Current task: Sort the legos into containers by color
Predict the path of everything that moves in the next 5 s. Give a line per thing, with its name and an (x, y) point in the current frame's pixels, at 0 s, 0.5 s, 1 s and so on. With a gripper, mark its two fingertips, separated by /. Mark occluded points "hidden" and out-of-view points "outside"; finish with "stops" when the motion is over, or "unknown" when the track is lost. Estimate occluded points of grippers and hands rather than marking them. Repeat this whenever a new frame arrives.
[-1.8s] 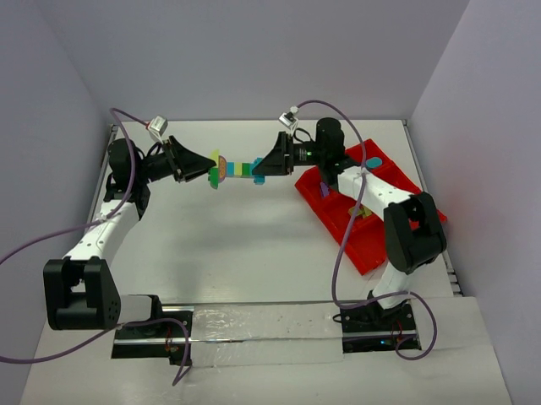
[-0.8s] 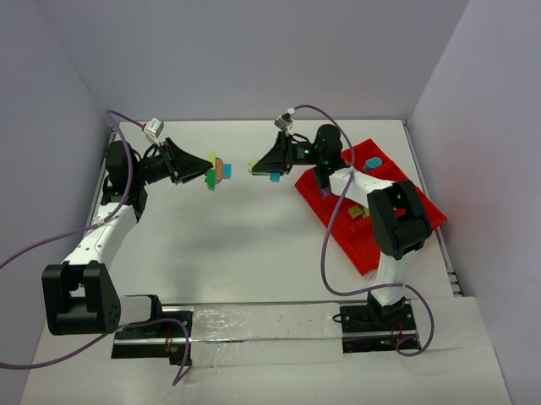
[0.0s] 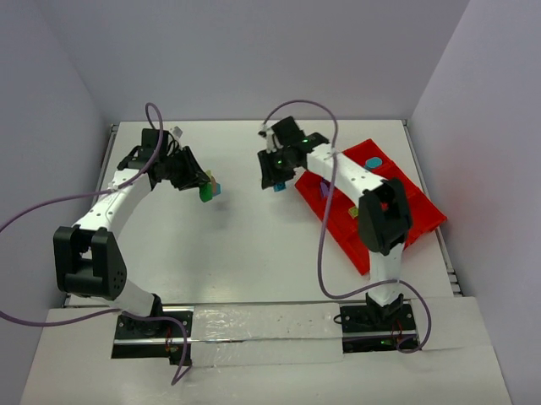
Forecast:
lime green brick: (209, 176) (210, 175) (214, 171) (218, 167) (218, 166) (218, 166) (213, 159) (214, 158) (215, 158) (214, 151) (215, 149)
dark green rounded brick: (205, 192) (206, 191) (209, 187) (213, 184) (211, 183) (211, 183) (208, 177) (209, 176) (210, 175) (210, 168) (211, 166)
purple brick with orange printed face: (213, 186) (215, 185) (219, 181) (223, 177) (222, 176) (222, 176) (218, 170) (219, 169) (220, 168) (219, 161) (220, 159)
small teal brick: (217, 189) (219, 187) (223, 185) (228, 182) hidden hidden (241, 186) hidden hidden hidden (372, 154)
lime, green and teal brick stack: (276, 181) (263, 211) stops
robot's left gripper: (202, 184)/(209, 180) (203, 182)/(210, 178) (210, 171)/(215, 168) (214, 173)/(218, 169) (214, 172)/(218, 169) (214, 172)/(218, 169) (209, 166)/(213, 162) (209, 167)/(213, 163) (210, 166)/(215, 162) (209, 157)/(214, 154) (210, 156)/(215, 153)
robot's right gripper: (264, 187)/(271, 185) (253, 210)/(265, 203) (246, 189)/(258, 178) (233, 188)/(241, 171) (223, 186)/(227, 176) (223, 185)/(227, 176) (240, 188)/(245, 179) (275, 176)/(282, 170) (341, 150)/(351, 150) (371, 145)/(379, 149) (362, 140)/(380, 149)

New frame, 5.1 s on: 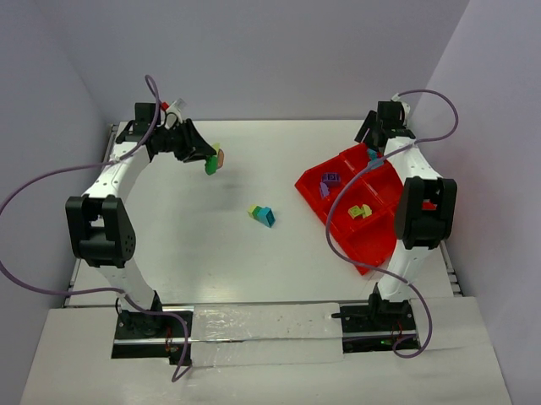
lime green brick: (215, 149) (221, 149) (230, 151) (234, 153) (236, 146) (236, 145) (238, 148) (239, 152) (240, 156) (240, 160) (234, 166)
dark green rounded brick: (211, 165) (217, 165) (224, 168) (228, 171) (230, 165) (230, 164) (231, 167) (233, 172) (235, 178) (244, 180) (266, 180)
purple brick with orange printed face: (221, 159) (226, 159) (234, 162) (239, 164) (240, 158) (240, 157) (241, 160) (242, 166) (244, 172) (252, 175) (273, 175)
robot's left gripper: (210, 156)/(216, 152) (217, 155)/(223, 152) (227, 159)/(231, 156) (231, 158)/(234, 156) (233, 150)/(235, 149) (233, 150)/(235, 149) (234, 151)/(235, 149) (234, 151)/(235, 150) (237, 161)/(239, 159) (240, 166)/(241, 163) (232, 170)/(236, 167)
robot's right gripper: (362, 140)/(380, 149) (357, 133)/(376, 141) (263, 166)/(276, 154) (248, 169)/(258, 162) (243, 161)/(249, 157) (240, 156)/(244, 154) (238, 155)/(240, 153) (239, 155)/(240, 154) (242, 164)/(244, 164) (248, 170)/(250, 171) (275, 171)/(281, 170)

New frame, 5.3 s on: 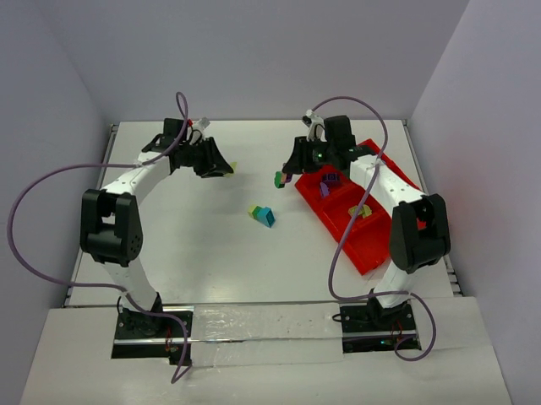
lime green brick: (230, 169) (227, 170) (225, 172) (234, 179) (269, 195) (276, 192) stops
dark green rounded brick: (279, 180) (280, 180) (280, 181) (280, 182) (280, 182) (277, 179) (269, 174) (265, 174) (265, 175) (257, 170) (255, 161)
purple brick with orange printed face: (286, 175) (287, 176) (288, 177) (288, 177) (287, 177) (285, 174) (278, 167) (273, 166) (274, 167) (309, 166) (325, 173)
robot's left gripper: (227, 174)/(233, 171) (223, 195)/(231, 194) (214, 194)/(239, 191) (229, 163)/(250, 161) (232, 175)/(252, 172) (249, 175)/(258, 172) (259, 172)/(262, 170) (264, 173)/(266, 172) (266, 174)/(267, 174) (257, 170)/(258, 169) (254, 160)/(257, 159)
robot's right gripper: (284, 170)/(291, 168) (289, 171)/(296, 170) (289, 172)/(296, 170) (286, 172)/(292, 170) (286, 172)/(292, 170) (284, 169)/(289, 168) (276, 159)/(278, 158) (272, 161)/(273, 160) (274, 162)/(275, 160) (307, 158)/(313, 159) (325, 165)/(334, 166)

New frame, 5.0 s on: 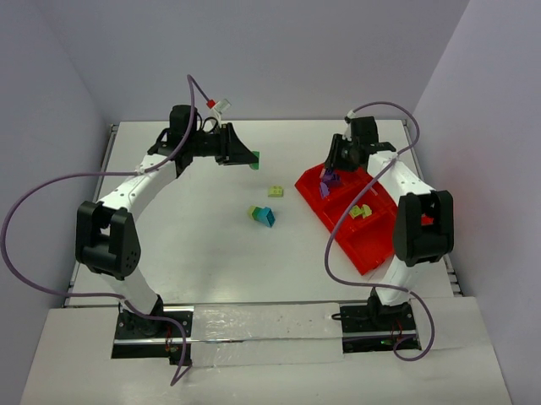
dark green rounded brick: (254, 160) (256, 163) (259, 165) (259, 165) (259, 165) (259, 165) (264, 163) (265, 159) (265, 160) stops
purple brick with orange printed face: (326, 173) (328, 183) (328, 183) (325, 187) (317, 186) (320, 186) (320, 186) (320, 186) (320, 186) (320, 186) hidden
plain purple curved brick: (324, 190) (323, 190) (323, 190) (318, 192) (311, 192) stops
robot's left gripper: (254, 160)/(258, 159) (255, 163)/(259, 161) (258, 164)/(262, 163) (258, 165)/(262, 164) (258, 164)/(262, 163) (259, 164)/(263, 163) (265, 162)/(267, 161) (267, 158)/(268, 157) (267, 160)/(268, 159) (267, 164)/(268, 162) (267, 165)/(268, 163)
robot's right gripper: (325, 166)/(334, 168) (321, 165)/(340, 167) (316, 156)/(332, 156) (315, 182)/(330, 183) (306, 179)/(321, 179) (308, 159)/(325, 158) (276, 170)/(286, 161) (269, 174)/(279, 162) (273, 175)/(284, 159) (269, 184)/(276, 160) (263, 184)/(270, 160)

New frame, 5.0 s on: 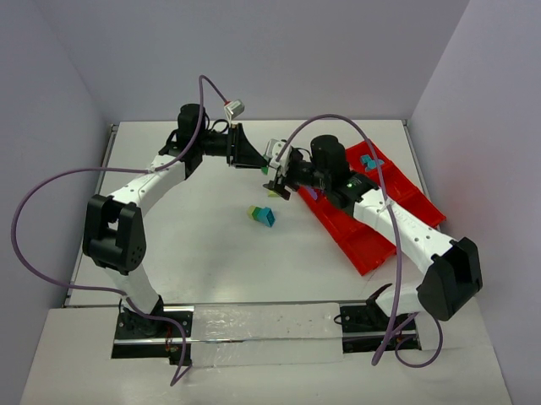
dark green rounded brick: (265, 165) (265, 168) (265, 168) (265, 168) (275, 166) (290, 162) (347, 162) hidden hidden hidden hidden
robot's left gripper: (267, 165)/(268, 163) (266, 168)/(267, 166) (266, 168)/(267, 166) (266, 168)/(267, 166) (265, 173)/(270, 168) (254, 165)/(260, 160) (233, 155)/(241, 149) (233, 159)/(241, 152) stops
robot's right gripper: (263, 184)/(270, 160) (262, 177)/(269, 152) (261, 177)/(266, 157) (262, 176)/(266, 159) (262, 173)/(267, 156) (277, 172)/(284, 157) (341, 167)/(355, 159) (383, 171)/(398, 173) (380, 178)/(395, 181) (378, 181)/(396, 185) (380, 173)/(401, 177)

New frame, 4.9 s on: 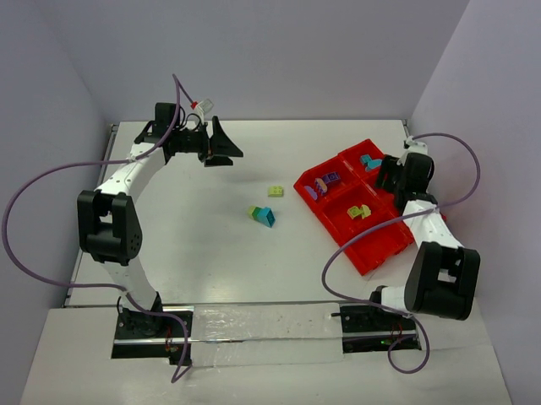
lime green brick: (276, 192) (276, 192) (276, 192) (276, 192) (276, 192) hidden hidden hidden (344, 197) (336, 213) hidden
robot's left gripper: (233, 162)/(243, 154) (237, 171)/(255, 166) (222, 178)/(244, 172) (200, 178)/(221, 167) (201, 179)/(222, 168) (200, 179)/(220, 168) stops
robot's right gripper: (379, 177)/(399, 181) (351, 137)/(371, 135) (294, 167)/(312, 156) (282, 187)/(294, 172) (277, 194)/(287, 179) (273, 195)/(280, 184) (271, 184)/(277, 178) (302, 169)/(310, 164) (343, 201)/(353, 198) (334, 201)/(351, 196) (270, 227)/(280, 210)

